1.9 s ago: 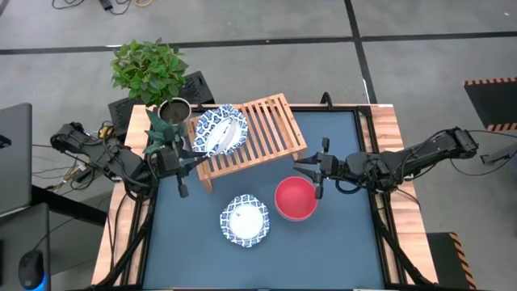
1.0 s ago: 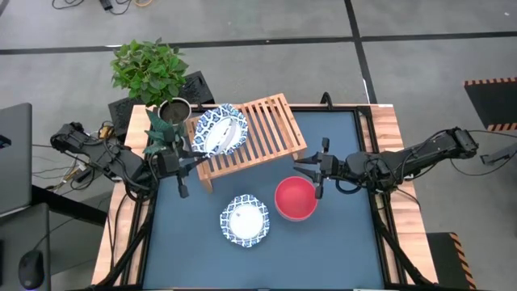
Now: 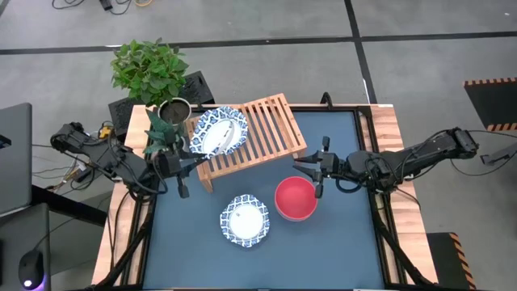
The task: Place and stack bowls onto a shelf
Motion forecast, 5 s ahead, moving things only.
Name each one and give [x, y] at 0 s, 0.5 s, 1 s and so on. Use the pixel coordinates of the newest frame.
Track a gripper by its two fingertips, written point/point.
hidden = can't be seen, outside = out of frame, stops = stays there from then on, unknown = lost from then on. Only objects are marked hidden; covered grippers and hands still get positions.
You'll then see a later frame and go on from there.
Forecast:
blue patterned paper plate: [212, 134] [211, 132] [213, 129] [216, 127] [220, 124] stops
blue patterned paper plate: [245, 221] [245, 221] [245, 221] [245, 221] [245, 221] [245, 221] [245, 221] [245, 221] [247, 223] [251, 228] [255, 232]
robot's left gripper: [208, 155]/[209, 157] [208, 152]/[208, 154] [213, 143]/[213, 144] [219, 139]/[219, 140] [222, 139]/[222, 141] [220, 138]/[221, 145] [226, 161]/[224, 172] [234, 220]/[229, 231] [235, 231]/[230, 240] [232, 234]/[232, 234] [233, 246]/[233, 246]

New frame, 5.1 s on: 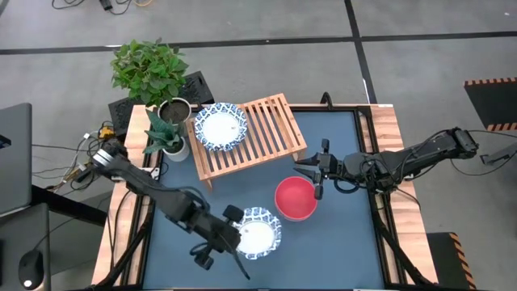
blue patterned paper plate: [256, 233] [243, 150] [223, 113] [219, 106] [224, 116] [225, 123] [223, 126] stops
robot's left gripper: [235, 248]/[235, 248] [235, 178]/[235, 178] [221, 134]/[221, 134] [215, 126]/[215, 126] [222, 136]/[222, 136] [221, 142]/[221, 142] [219, 141]/[220, 148] [218, 137]/[218, 147] [222, 139]/[222, 150] [265, 198]/[259, 207] [281, 202]/[275, 210]
robot's right gripper: [295, 169]/[296, 162] [295, 169]/[296, 162] [295, 169]/[296, 162] [295, 169]/[296, 162] [295, 169]/[296, 163] [295, 170]/[296, 163] [295, 170]/[296, 162] [295, 171]/[296, 162] [295, 171]/[296, 162] [295, 171]/[296, 162] [309, 145]/[314, 138]

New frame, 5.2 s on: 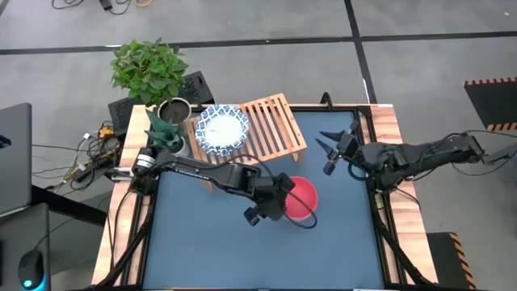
red bowl: [296, 198] [295, 198] [294, 195] [295, 194] [297, 195] [299, 196] [302, 191] [294, 157] [280, 110] [274, 103] [274, 108]
blue bowl: hidden hidden [293, 196] [293, 198] [294, 200] [294, 203] [289, 208] [288, 206] [290, 200] stops
robot's left gripper: [285, 203]/[278, 210] [285, 202]/[278, 209] [281, 205]/[279, 207] [283, 204]/[280, 208] [282, 206]/[280, 208] [282, 210]/[282, 210] [291, 210]/[291, 210] [290, 189]/[290, 189] [281, 131]/[281, 131] [277, 123]/[277, 123] [275, 125]/[275, 125]

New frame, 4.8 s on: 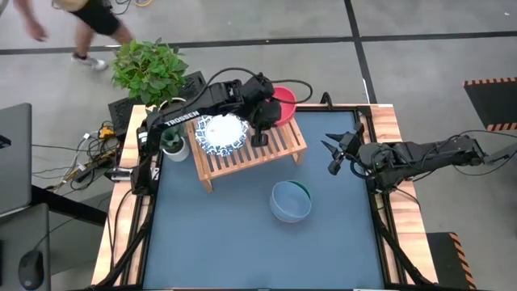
blue bowl: [291, 201] [291, 201] [291, 201] [291, 201] [291, 201] [291, 201] [291, 201] [291, 201] [291, 191] [293, 195] [291, 167]
robot's left gripper: [277, 125]/[277, 125] [276, 130]/[276, 130] [275, 130]/[275, 131] [273, 122]/[272, 131] [281, 145]/[277, 156] [286, 208]/[277, 218] [285, 202]/[278, 211] [281, 203]/[275, 210] [279, 205]/[279, 205] [281, 214]/[281, 214] [285, 213]/[285, 213]

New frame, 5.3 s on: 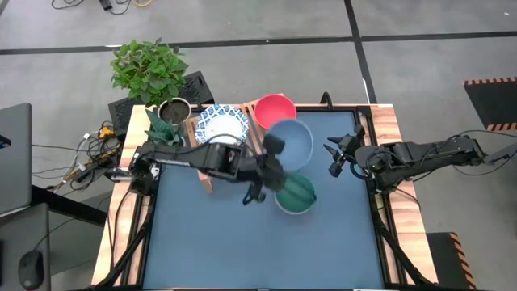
blue bowl: [289, 145] [275, 92] [275, 101] [275, 108] stops
robot's left gripper: [284, 167]/[284, 167] [275, 116]/[275, 116] [272, 125]/[272, 125] [272, 126]/[272, 126] [272, 121]/[270, 127] [275, 116]/[273, 127] [285, 174]/[279, 184] [291, 205]/[284, 214] [287, 200]/[282, 209] [284, 198]/[280, 207] [282, 201]/[281, 202]

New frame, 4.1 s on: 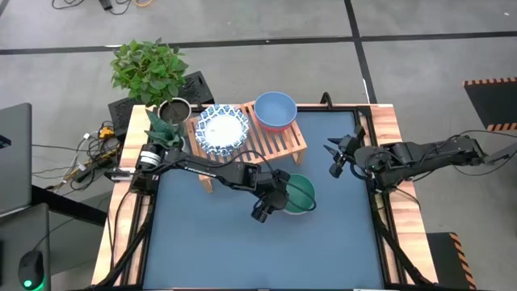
green bowl: [295, 194] [293, 191] [291, 188] [291, 180] [293, 170] [284, 132] [271, 91] [273, 105] [275, 109] stops
robot's left gripper: [286, 199]/[281, 208] [283, 198]/[279, 206] [281, 201]/[281, 202] [283, 206]/[283, 207] [285, 204]/[285, 204] [277, 138]/[277, 138] [269, 110]/[269, 110] [268, 122]/[268, 122] [268, 115]/[267, 121] [274, 109]/[273, 117] [284, 181]/[282, 185]

